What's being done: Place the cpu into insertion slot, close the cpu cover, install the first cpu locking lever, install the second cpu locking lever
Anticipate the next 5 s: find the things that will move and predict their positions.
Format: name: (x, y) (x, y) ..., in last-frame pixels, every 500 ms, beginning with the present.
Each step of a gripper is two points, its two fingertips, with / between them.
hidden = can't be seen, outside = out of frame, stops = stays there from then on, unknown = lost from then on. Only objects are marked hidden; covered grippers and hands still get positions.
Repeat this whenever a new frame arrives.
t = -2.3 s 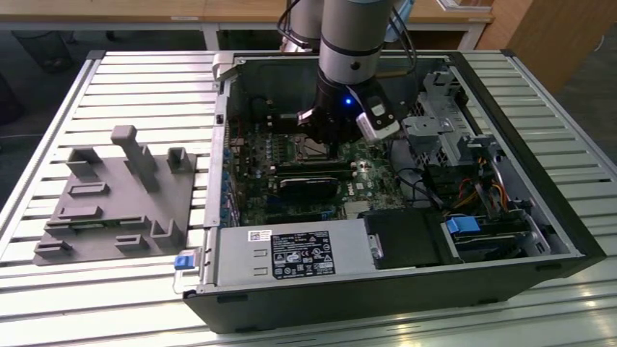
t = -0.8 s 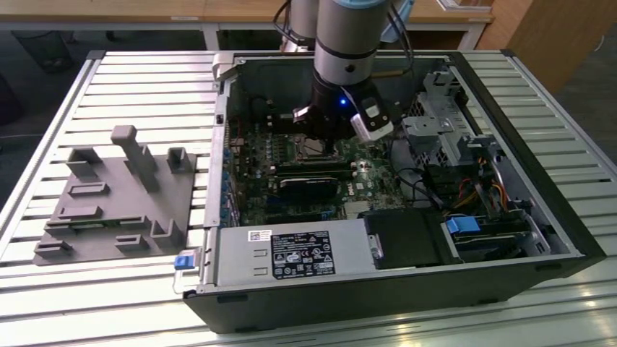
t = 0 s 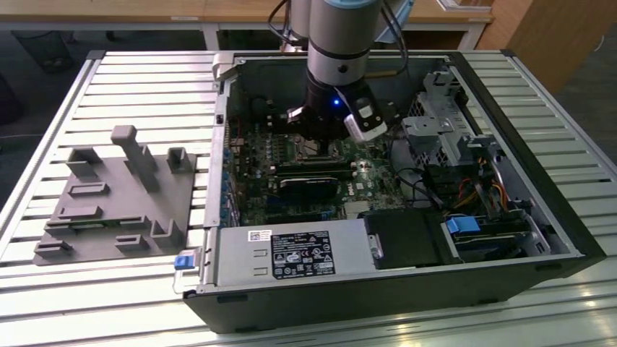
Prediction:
gripper: (324, 159)/(323, 159) (322, 159)/(322, 159) (319, 159)/(318, 159) (317, 160)/(316, 160) (316, 162)/(315, 162) (313, 162)/(313, 162) (311, 163)/(311, 163) (311, 165)/(310, 165) (309, 164)/(308, 164) stops

